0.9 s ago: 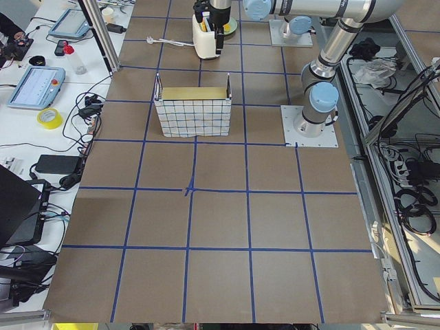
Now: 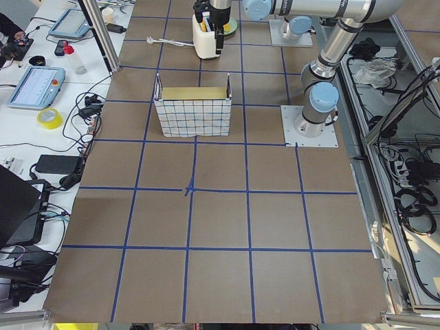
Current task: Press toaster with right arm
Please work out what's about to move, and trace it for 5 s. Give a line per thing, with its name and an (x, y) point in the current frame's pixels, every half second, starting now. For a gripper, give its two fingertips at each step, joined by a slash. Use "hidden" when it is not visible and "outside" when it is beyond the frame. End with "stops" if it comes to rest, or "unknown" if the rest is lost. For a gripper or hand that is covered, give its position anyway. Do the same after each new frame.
left gripper: outside outside outside outside (205, 15)/(207, 15) (205, 17)/(207, 17) (205, 19)/(207, 19) (205, 22)/(207, 22) (205, 24)/(207, 24) stops

